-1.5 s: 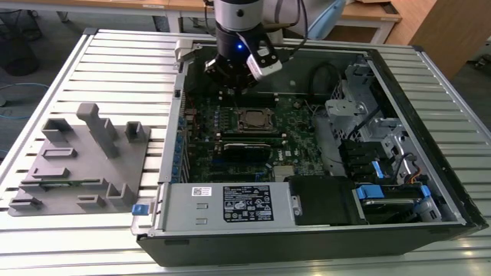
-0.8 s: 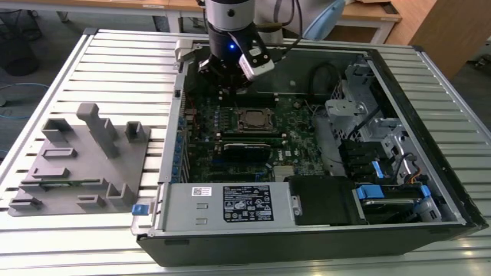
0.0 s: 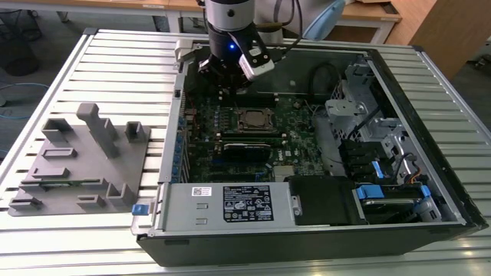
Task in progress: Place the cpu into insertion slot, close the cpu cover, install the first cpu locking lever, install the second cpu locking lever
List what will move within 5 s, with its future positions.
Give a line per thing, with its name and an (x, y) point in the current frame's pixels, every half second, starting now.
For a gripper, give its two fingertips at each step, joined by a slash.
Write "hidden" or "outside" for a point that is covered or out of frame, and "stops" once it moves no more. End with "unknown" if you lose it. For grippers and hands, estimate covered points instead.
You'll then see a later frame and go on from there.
gripper: (234, 106)/(234, 106) (234, 106)/(234, 106) (229, 106)/(229, 106) (228, 106)/(228, 106) (229, 103)/(228, 103) stops

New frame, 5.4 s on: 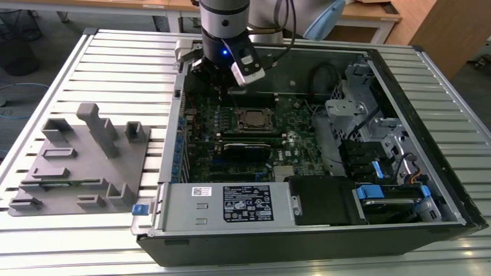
metal CPU locking lever: (233, 99) (233, 99) (233, 99) (233, 99) (233, 99) (233, 99) (233, 99) (233, 99) (235, 98) (238, 98) (247, 100)
gripper: (225, 103)/(225, 103) (225, 102)/(225, 102) (225, 101)/(225, 101) (225, 100)/(225, 100) (225, 100)/(225, 100) (225, 99)/(225, 99) (225, 98)/(225, 98) (226, 98)/(226, 98) (230, 98)/(229, 98) (234, 98)/(234, 98) (239, 98)/(238, 98)

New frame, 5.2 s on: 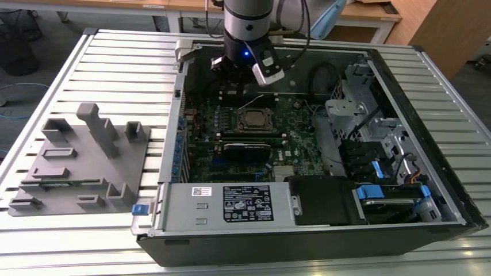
gripper: (240, 98)/(240, 98) (240, 99)/(240, 99) (241, 101)/(240, 101) (244, 101)/(244, 101) (249, 102)/(249, 102) stops

